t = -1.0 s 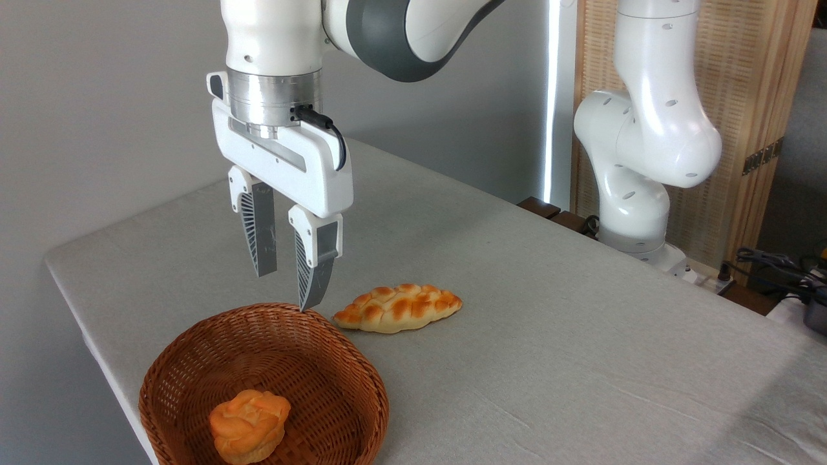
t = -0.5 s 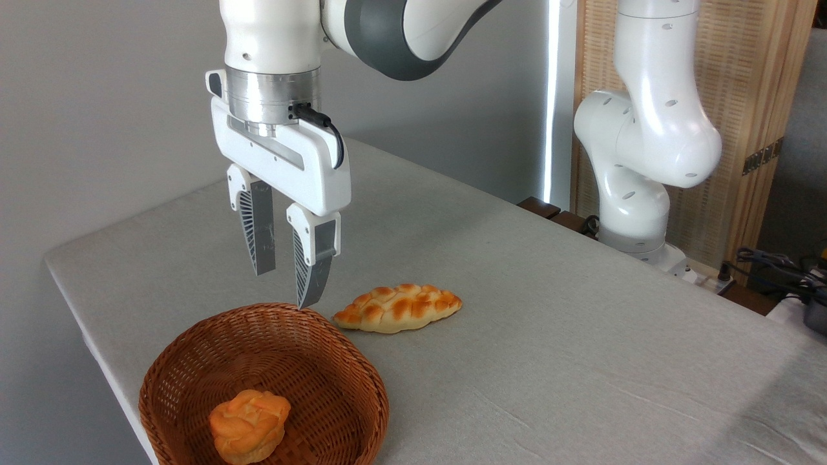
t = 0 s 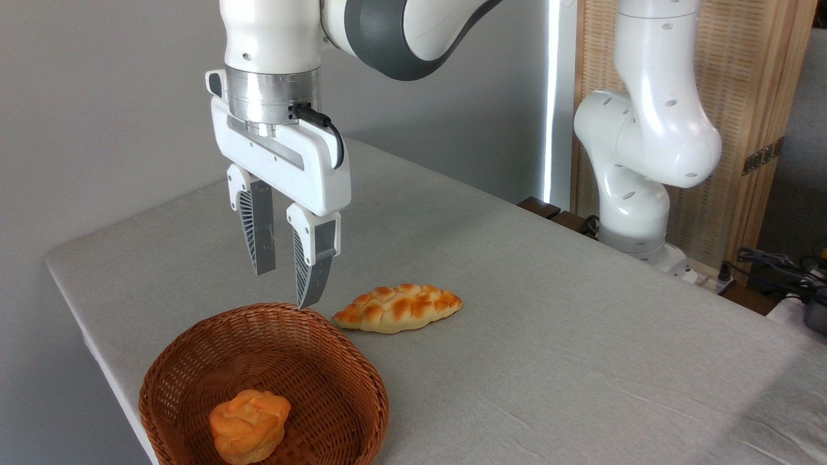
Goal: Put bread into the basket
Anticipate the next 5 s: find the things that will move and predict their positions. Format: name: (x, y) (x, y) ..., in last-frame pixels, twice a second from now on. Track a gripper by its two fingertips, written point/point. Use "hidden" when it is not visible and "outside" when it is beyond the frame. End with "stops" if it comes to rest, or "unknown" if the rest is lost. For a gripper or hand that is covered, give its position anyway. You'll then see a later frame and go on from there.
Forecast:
long braided bread: (397, 307) (397, 307) (397, 307) (397, 307) (397, 307) (397, 307) (397, 307) (397, 307) (387, 277) (341, 277) (276, 310)
robot gripper: (265, 273)/(308, 306) (295, 272)/(335, 306) (326, 271)/(362, 306) (354, 279)/(375, 315) (383, 286)/(389, 323) (401, 292)/(398, 329) (403, 295)/(400, 331) (403, 300)/(401, 326) (394, 273)/(391, 291) (348, 272)/(349, 291) (283, 306)/(292, 326)

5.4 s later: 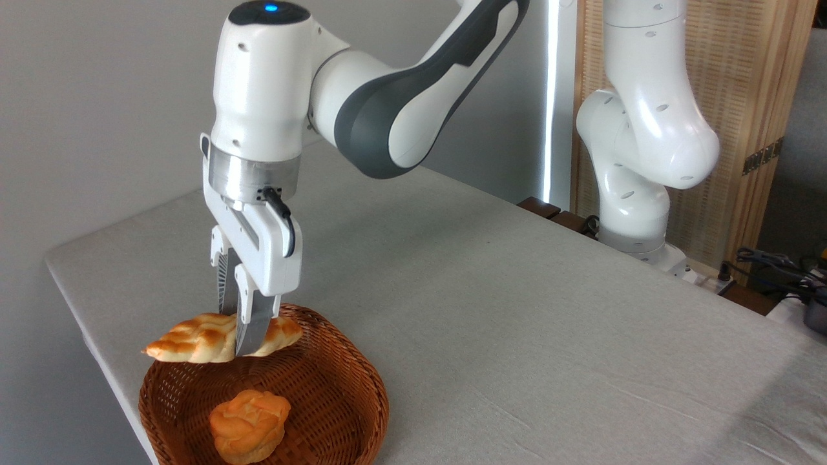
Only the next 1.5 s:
long braided bread: (224, 337) (224, 346) (227, 376) (227, 376)
robot gripper: (230, 333)/(246, 354) (225, 326)/(245, 359) (222, 305)/(248, 347) (242, 264)/(278, 304)

